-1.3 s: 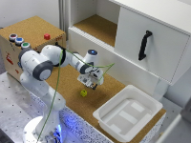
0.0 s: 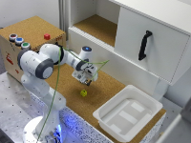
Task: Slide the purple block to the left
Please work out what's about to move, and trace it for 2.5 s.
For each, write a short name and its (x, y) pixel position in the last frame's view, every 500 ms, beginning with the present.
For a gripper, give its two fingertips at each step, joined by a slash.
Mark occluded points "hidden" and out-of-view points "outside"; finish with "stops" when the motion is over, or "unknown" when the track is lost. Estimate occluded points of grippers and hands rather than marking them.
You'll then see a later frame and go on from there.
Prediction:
gripper: (86, 78)/(86, 78) (82, 76)/(82, 76) (79, 73)/(79, 73) (77, 71)/(77, 71) (78, 67)/(78, 67) (79, 68)/(75, 65)

